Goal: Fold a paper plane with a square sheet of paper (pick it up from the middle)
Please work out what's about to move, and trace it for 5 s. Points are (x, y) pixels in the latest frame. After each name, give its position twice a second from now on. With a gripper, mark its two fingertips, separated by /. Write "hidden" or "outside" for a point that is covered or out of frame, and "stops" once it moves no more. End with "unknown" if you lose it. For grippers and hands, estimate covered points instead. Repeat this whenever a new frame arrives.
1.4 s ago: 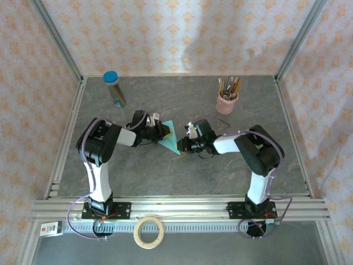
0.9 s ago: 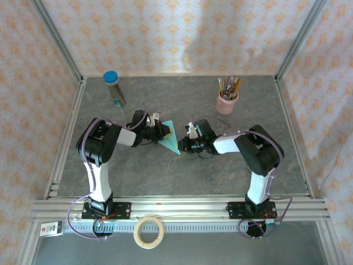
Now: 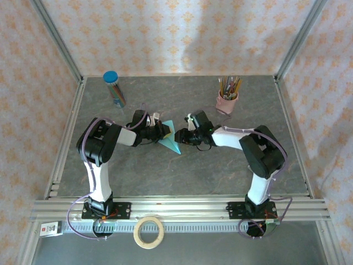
robot's right gripper: (175, 139)/(181, 140) (176, 142)/(180, 142) (177, 143)/(180, 143) (178, 143)/(180, 143) (178, 143)/(180, 143) (178, 143)/(180, 143) (178, 143)/(180, 143) (178, 143)/(180, 143) (177, 141)/(182, 141) (175, 137)/(177, 137) (172, 141)/(172, 141)

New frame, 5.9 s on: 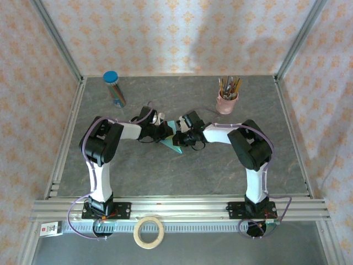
robot's left gripper: (173, 135)/(173, 135) (173, 135)/(173, 135) (173, 135)/(173, 135) (173, 135)/(174, 135) (173, 134)/(173, 133) (172, 134)/(172, 133) (169, 130)/(169, 129) (161, 120)/(161, 120) (158, 115)/(159, 115) (149, 114)/(155, 110) (140, 122)/(152, 114)
robot's right gripper: (173, 144)/(173, 144) (178, 150)/(178, 150) (182, 155)/(183, 155) (175, 143)/(176, 143) (177, 145)/(177, 145) (177, 146)/(177, 146) (178, 146)/(178, 146) (178, 146)/(178, 146) (178, 145)/(178, 145) (173, 130)/(179, 131) (176, 130)/(183, 131)

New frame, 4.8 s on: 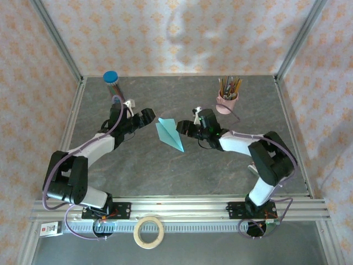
light blue folded paper: (169, 133) (169, 133) (169, 130) (168, 119) (165, 110) (164, 110) (166, 109) (161, 106) (150, 110) (149, 120) (153, 125)
robot's left gripper: (141, 120)/(153, 113) (140, 120)/(152, 113) (142, 119)/(154, 113) (150, 112)/(156, 107) (165, 112)/(168, 110) (168, 110)/(169, 110) (168, 111)/(168, 111) (162, 105)/(163, 105) (155, 113)/(156, 113) (152, 127)/(152, 127) (152, 129)/(156, 131)
robot's right gripper: (177, 127)/(184, 129) (174, 129)/(179, 129) (174, 129)/(174, 129) (174, 110)/(174, 110) (171, 107)/(171, 107) (171, 106)/(171, 106) (171, 106)/(171, 107) (185, 101)/(190, 104) (198, 104)/(206, 108) (204, 106)/(212, 111) (203, 107)/(212, 112)

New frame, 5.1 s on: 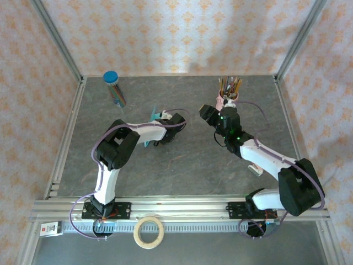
light blue folded paper: (153, 126) (156, 128) (160, 129) (160, 129) (161, 129) (162, 128) (165, 129) (168, 129) stops
robot's left gripper: (152, 129)/(156, 131) (157, 129)/(163, 131) (168, 123)/(177, 125) (152, 130)/(161, 127) (151, 132)/(160, 129) (152, 131)/(160, 128) (160, 133)/(166, 128) stops
robot's right gripper: (203, 108)/(212, 112) (203, 109)/(211, 114) (204, 110)/(214, 116) (200, 111)/(210, 117) (195, 114)/(205, 119) (192, 119)/(200, 125) (183, 125)/(190, 131) (176, 132)/(180, 136) (176, 134)/(179, 137) (172, 134)/(175, 137) (171, 135)/(173, 138)

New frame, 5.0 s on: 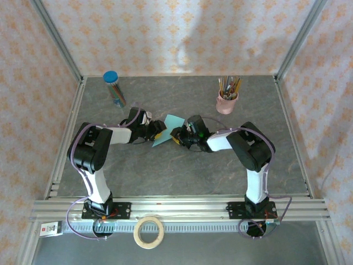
light blue folded paper: (169, 130) (169, 130) (172, 125) (180, 126) (181, 127) (181, 128) (182, 129) (183, 131) (185, 131) stops
robot's left gripper: (161, 134)/(166, 129) (161, 134)/(166, 128) (157, 129)/(166, 123) (159, 129)/(174, 131) (166, 136)/(178, 143) (172, 137)/(179, 143) (174, 139)/(178, 142) (176, 139)/(177, 140) (177, 140)/(177, 141) (180, 143)/(180, 143) (180, 144)/(180, 144)
robot's right gripper: (171, 135)/(173, 138) (173, 135)/(173, 136) (176, 130)/(176, 130) (184, 132)/(184, 132) (185, 133)/(185, 133) (184, 132)/(184, 132) (184, 132)/(184, 132) (185, 129)/(188, 134) (184, 125)/(190, 131) (196, 119)/(204, 127) (196, 127)/(205, 134)

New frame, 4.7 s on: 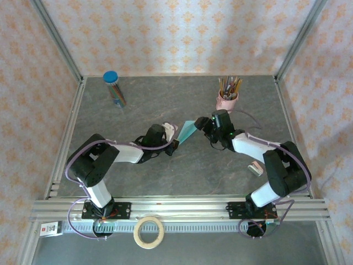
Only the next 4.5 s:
robot's right gripper: (197, 124)/(206, 132) (195, 129)/(204, 135) (191, 134)/(201, 138) (187, 130)/(198, 134) (186, 130)/(196, 134) (186, 131)/(196, 134) stops

